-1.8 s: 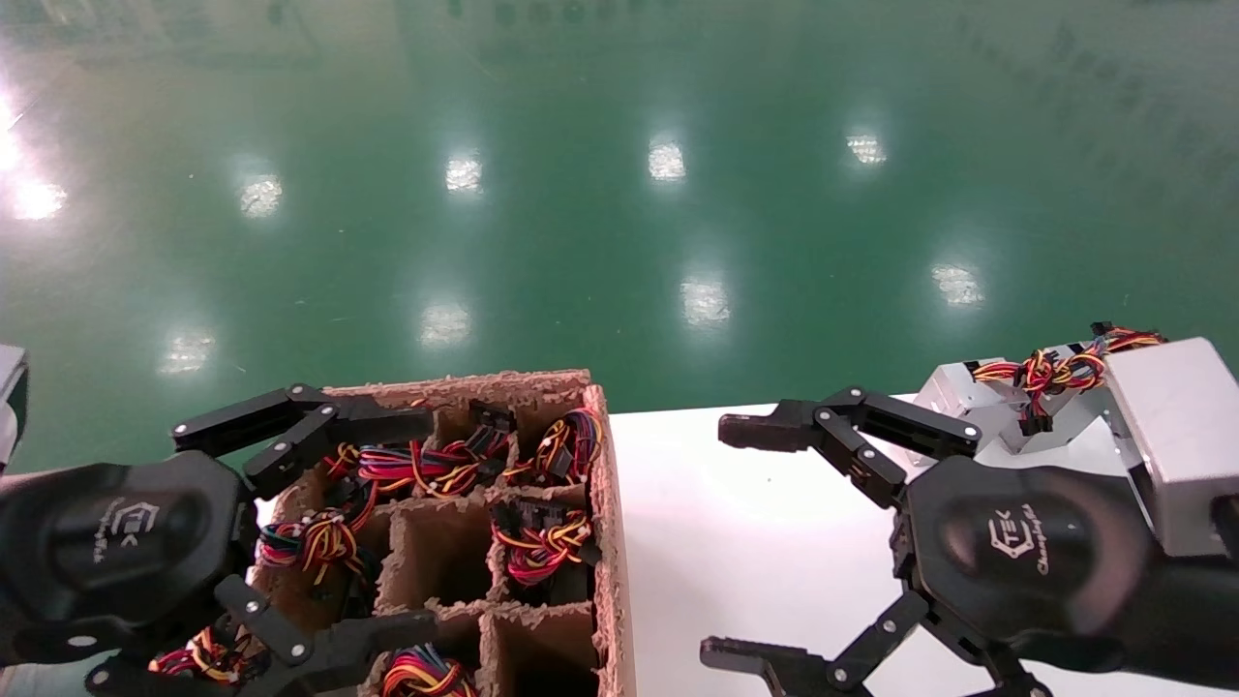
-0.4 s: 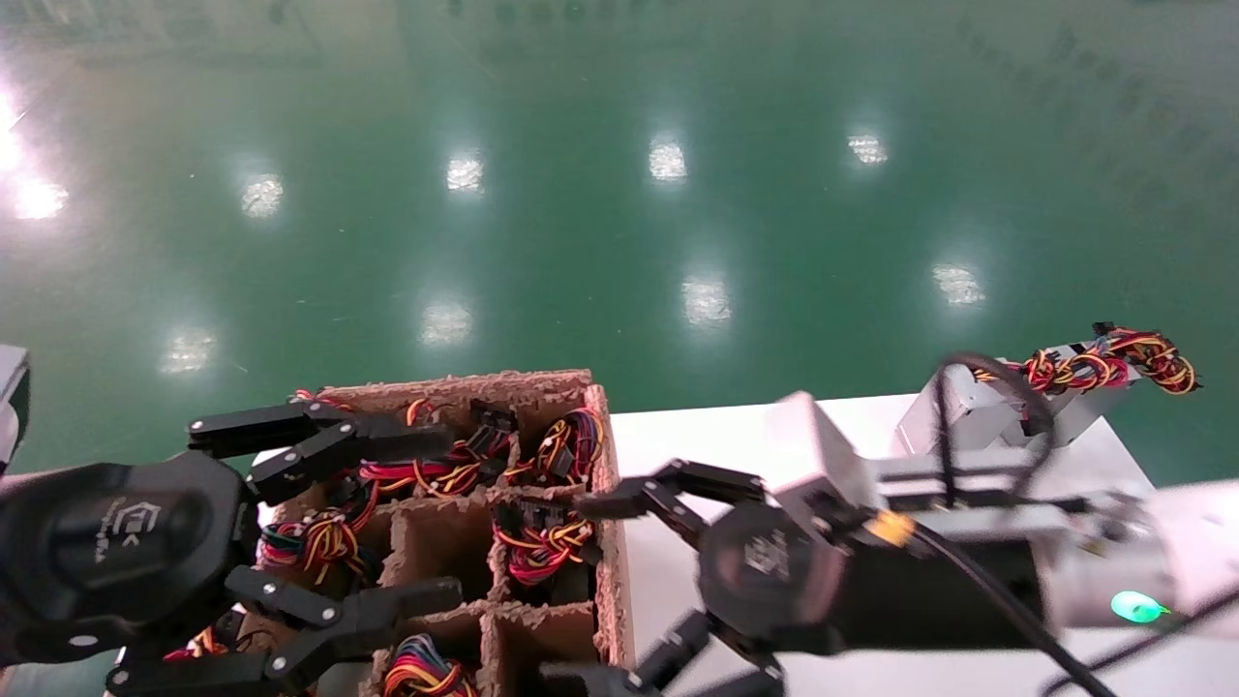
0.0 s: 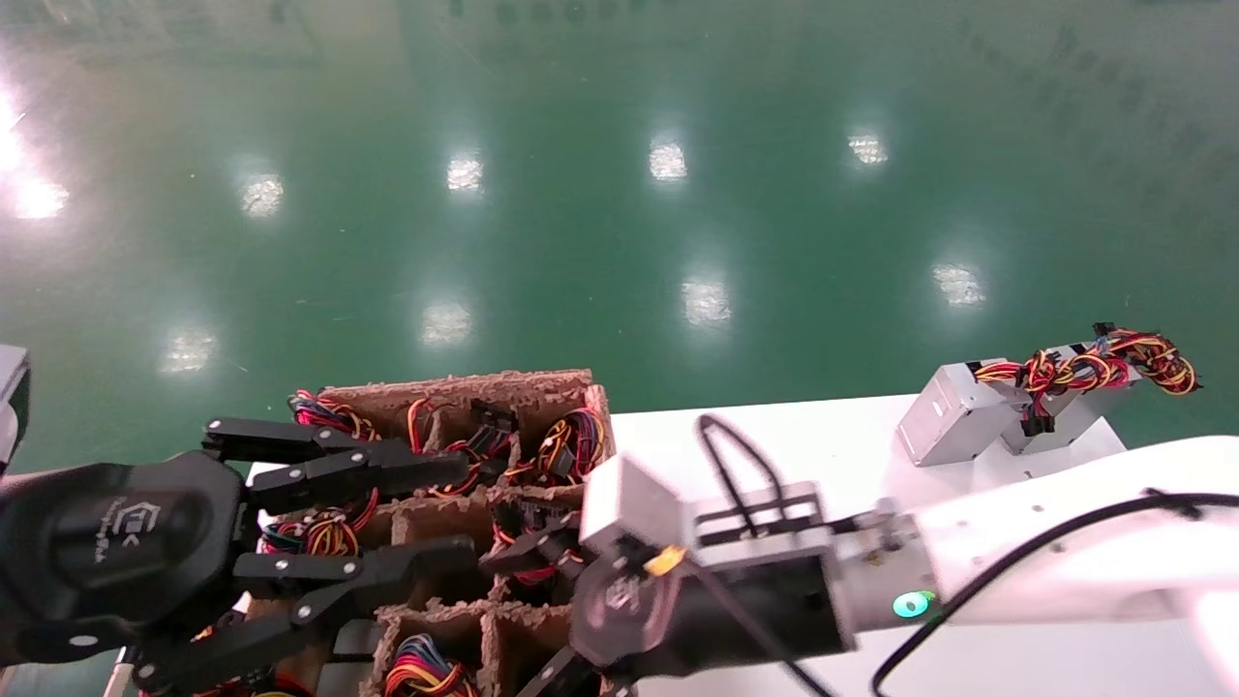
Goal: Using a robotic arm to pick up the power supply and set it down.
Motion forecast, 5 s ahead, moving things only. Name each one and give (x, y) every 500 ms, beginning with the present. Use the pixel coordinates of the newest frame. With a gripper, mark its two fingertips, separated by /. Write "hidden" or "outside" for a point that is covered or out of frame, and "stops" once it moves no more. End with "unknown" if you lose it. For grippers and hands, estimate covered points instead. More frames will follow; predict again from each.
grey power supply with coloured cables: (426, 678) (426, 678) (426, 678) (424, 681) (417, 680) (415, 664) (424, 651) (516, 582) (677, 461) (905, 295) (882, 326)
robot's left gripper: (383, 572)/(383, 478) (392, 535)/(392, 508) stops
robot's right gripper: outside/(510, 576) outside/(474, 633) outside/(453, 651) outside/(435, 695) outside (386, 640)/(391, 627) (404, 600)/(408, 585) (463, 451)/(465, 434) (724, 203)/(721, 194) (939, 105)/(940, 104) (950, 201)/(952, 202)

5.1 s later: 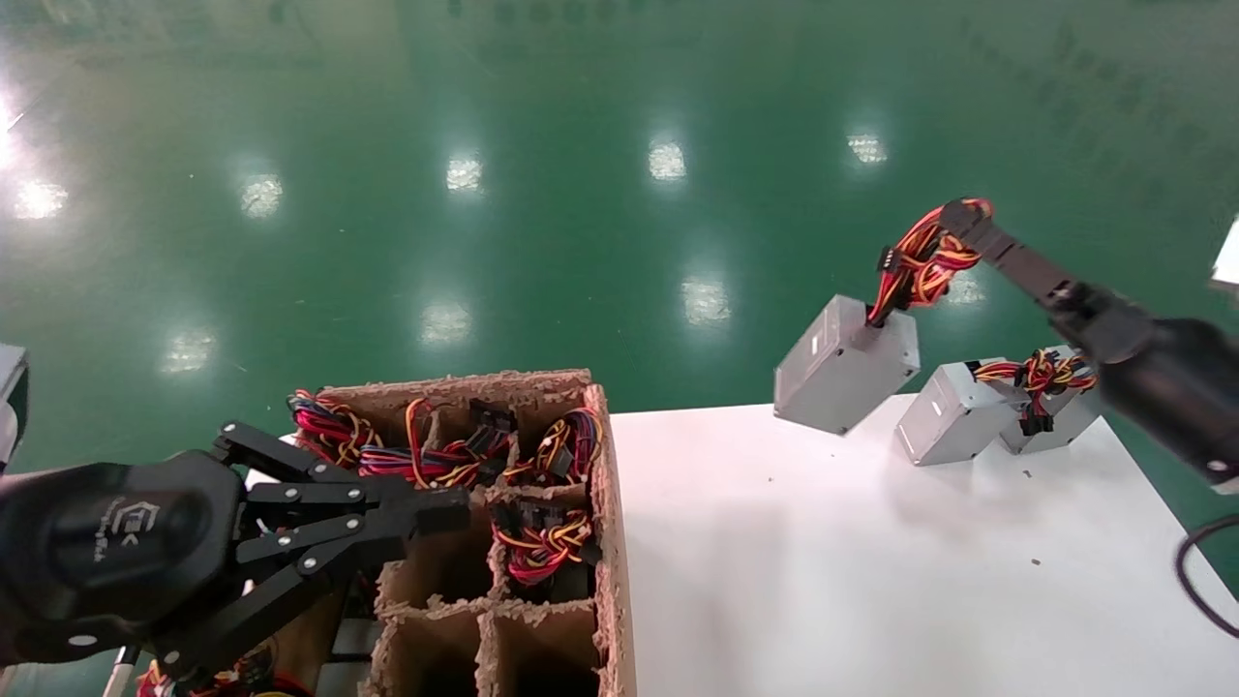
grey power supply with coloured cables: (865, 343) (898, 362) (900, 375) (902, 388) (896, 389) (898, 390) (900, 390) (895, 389) (892, 390) (891, 393) (887, 400)
robot's right gripper: (945, 216)/(947, 217) (944, 272)/(947, 275) (971, 306)/(974, 309) (974, 305)/(978, 307) (958, 304)/(962, 306) (957, 307)/(962, 309) (974, 305)/(979, 306) (964, 320)/(969, 321) (953, 329)/(960, 330) (936, 324)/(956, 325) (929, 349)/(969, 349)

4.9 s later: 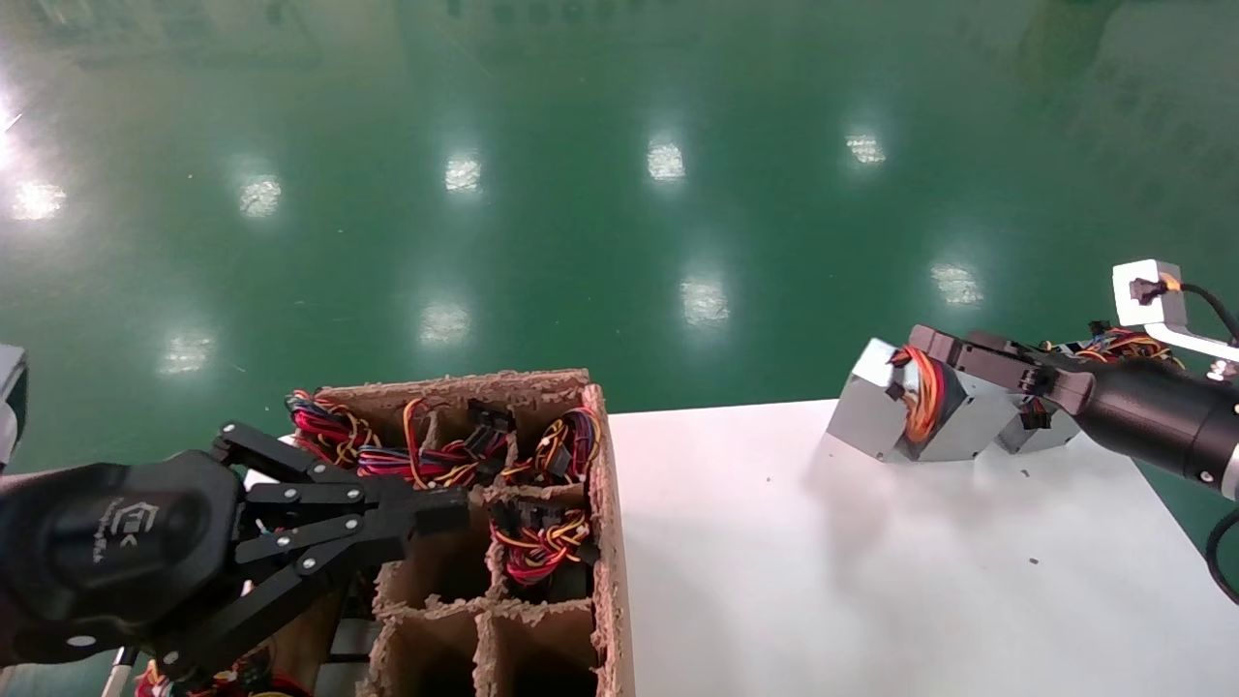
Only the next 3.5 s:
robot's left gripper: (393, 526)/(393, 517) (393, 526)/(393, 517) (393, 526)/(393, 517) (393, 526)/(393, 517) (392, 538)/(391, 505) (383, 574)/(382, 477) (362, 613)/(364, 452) (353, 625)/(357, 446)
robot's right gripper: (927, 345)/(963, 345) (932, 328)/(980, 326) (893, 307)/(937, 293) (830, 327)/(868, 294) (778, 388)/(808, 320) (733, 526)/(753, 399) (713, 656)/(724, 479) (715, 642)/(726, 470)

